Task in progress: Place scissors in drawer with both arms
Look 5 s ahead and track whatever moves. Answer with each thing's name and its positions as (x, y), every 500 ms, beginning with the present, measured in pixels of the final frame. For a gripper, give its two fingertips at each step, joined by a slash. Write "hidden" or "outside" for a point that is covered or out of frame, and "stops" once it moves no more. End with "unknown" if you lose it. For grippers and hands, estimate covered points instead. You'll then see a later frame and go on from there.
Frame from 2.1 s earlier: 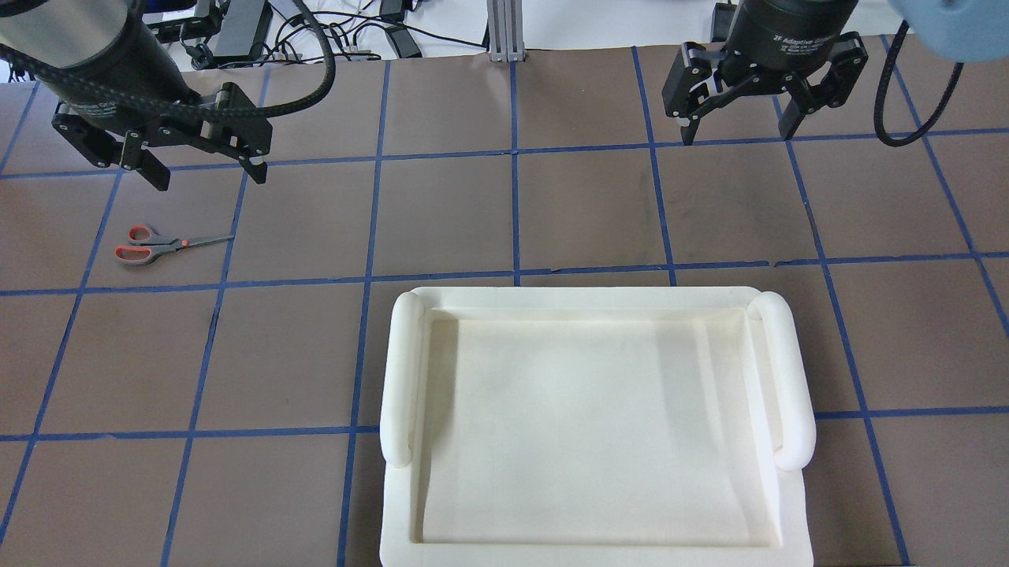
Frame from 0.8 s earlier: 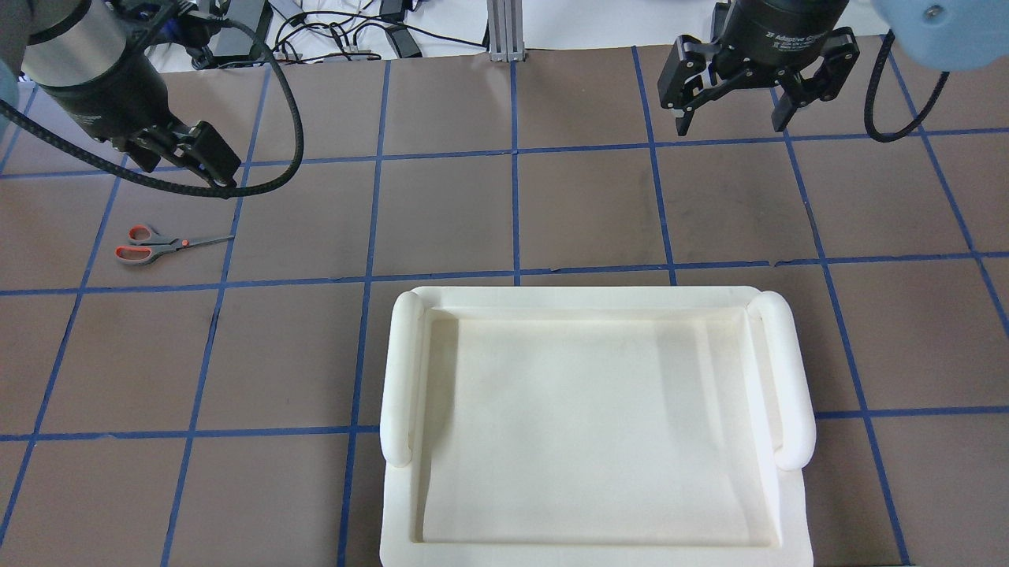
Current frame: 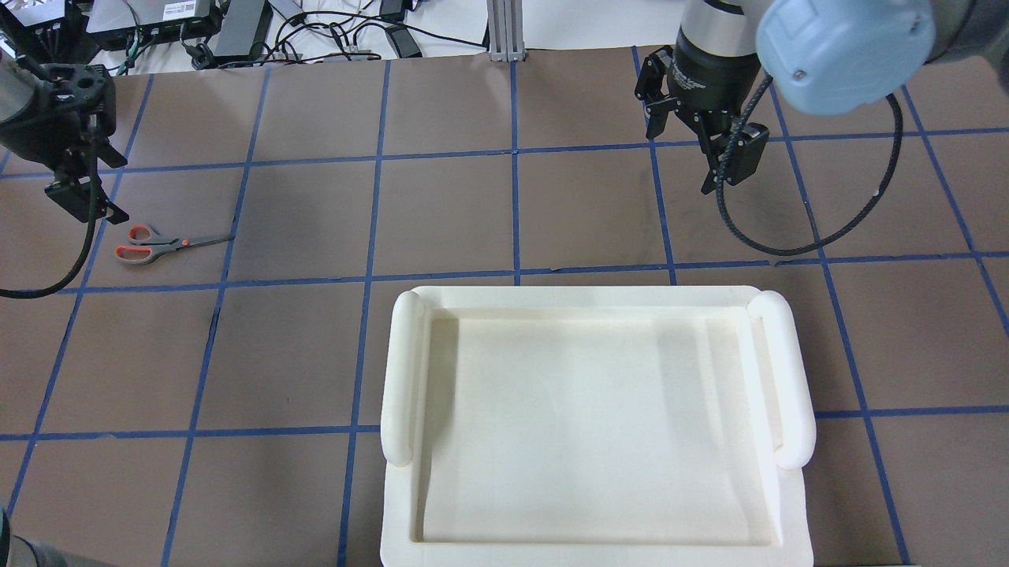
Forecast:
orange-handled scissors: (166, 244) (166, 244) (166, 244) (166, 244) (166, 244) (166, 244) (163, 241) (157, 232) (150, 214) (153, 200) (162, 195)
robot's left gripper: (126, 171)/(127, 221) (138, 184)/(129, 232) (161, 198)/(152, 243) (177, 216)/(166, 259) (180, 222)/(170, 264) (181, 228)/(172, 262) (170, 233)/(165, 249) (166, 229)/(162, 245) (154, 205)/(150, 221) (159, 191)/(155, 208) (167, 189)/(163, 206)
robot's right gripper: (655, 139)/(705, 189) (599, 183)/(622, 236) (563, 219)/(576, 268) (557, 239)/(564, 286) (563, 255)/(568, 301) (563, 265)/(567, 310) (562, 272)/(567, 315) (562, 275)/(566, 318) (562, 278)/(566, 320) stops

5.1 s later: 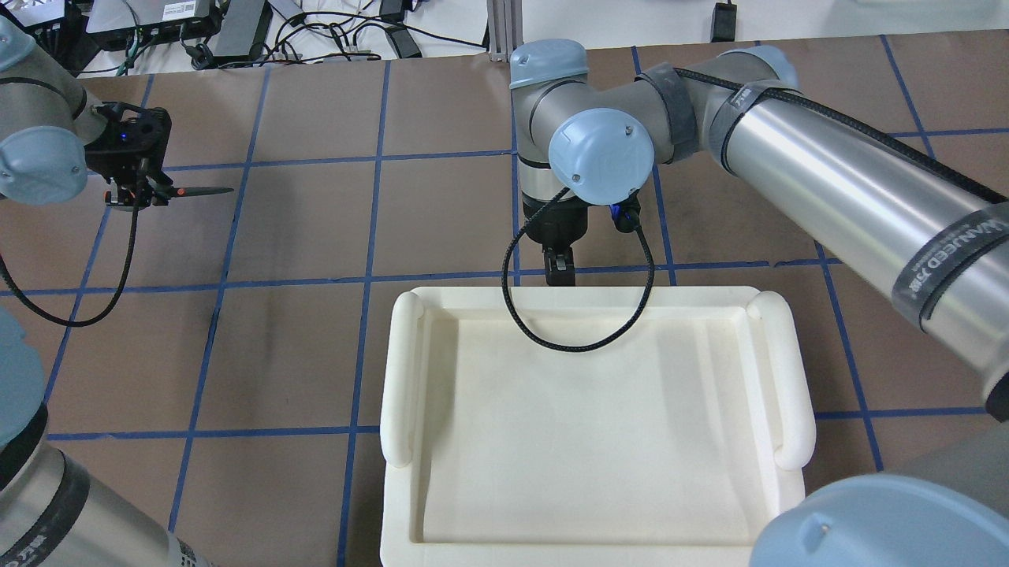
orange-handled scissors: (164, 194) (182, 178) (200, 166) (224, 179) (241, 195) stops
wooden drawer with white handle: hidden hidden (564, 317) (566, 302) (567, 288) (568, 278) (568, 267) (568, 258) (568, 251) stops
robot's left gripper: (172, 186)/(168, 204) (195, 169)/(191, 188) (206, 160)/(202, 181) (235, 168)/(232, 191) (249, 187)/(245, 212) stops
robot's right gripper: (558, 281)/(564, 323) (550, 257)/(560, 300) (547, 232)/(561, 276) (549, 212)/(563, 255) (551, 204)/(566, 246) (552, 193)/(567, 235) (555, 183)/(571, 224) (558, 175)/(574, 215) (557, 169)/(574, 208) stops

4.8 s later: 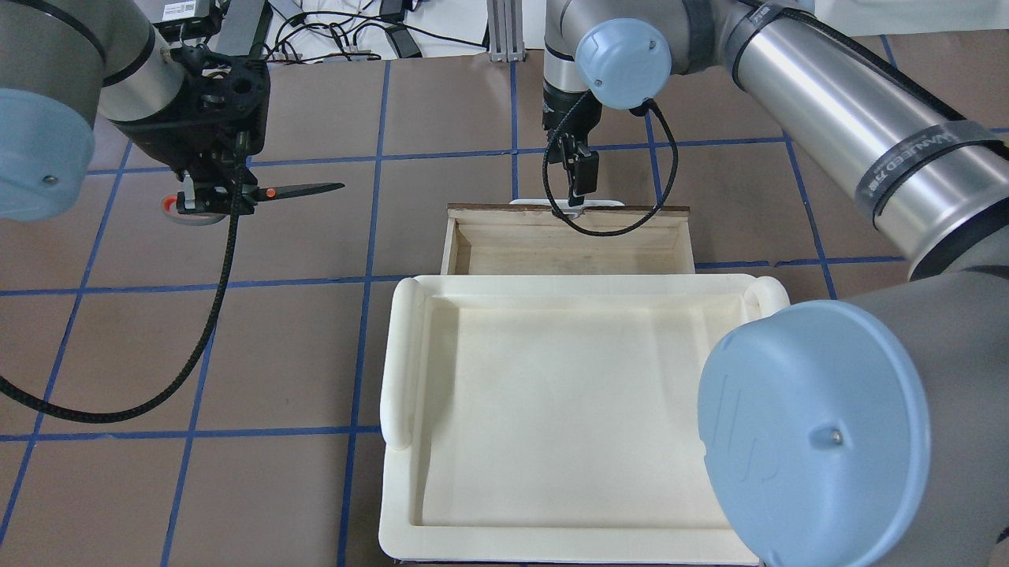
orange-handled scissors: (246, 197) (246, 197) (253, 197) (290, 202) (379, 216) (467, 231) (542, 246) (558, 264) (563, 272) (565, 275) (568, 279)
robot's left gripper: (252, 188)/(250, 212) (252, 189)/(249, 213) (252, 190)/(250, 214) (292, 189)/(292, 213) (401, 196)/(402, 221) (484, 207)/(487, 231) (536, 238)/(541, 261) (546, 256)/(551, 278) (551, 267)/(555, 288) (551, 270)/(556, 291) (555, 274)/(559, 295)
robot's right gripper: (558, 164)/(576, 203) (560, 161)/(578, 200) (577, 131)/(611, 172) (642, 116)/(703, 145) (683, 113)/(757, 129) (675, 102)/(755, 106) (667, 90)/(745, 99) (694, 91)/(772, 100) (699, 94)/(778, 103) stops

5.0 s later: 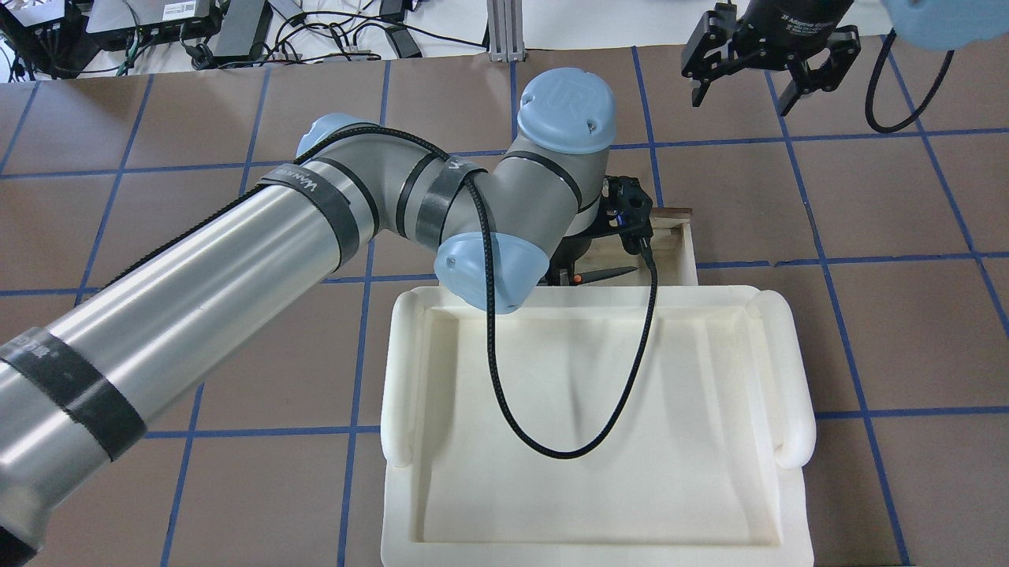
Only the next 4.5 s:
robot's left gripper: (554, 274)/(558, 295) (565, 268)/(569, 290) (570, 256)/(579, 305) (568, 217)/(578, 278) (527, 164)/(539, 228) (416, 139)/(427, 206) (268, 133)/(268, 201) (164, 137)/(203, 188) (179, 173)/(253, 191) (239, 184)/(320, 192)
robot's right gripper: (699, 100)/(777, 109) (697, 105)/(775, 115) (699, 110)/(778, 119) (709, 114)/(789, 121) (704, 121)/(785, 127) (694, 127)/(776, 128) (694, 126)/(777, 127) (694, 128)/(778, 129) (696, 127)/(780, 128) (697, 135)/(783, 136)

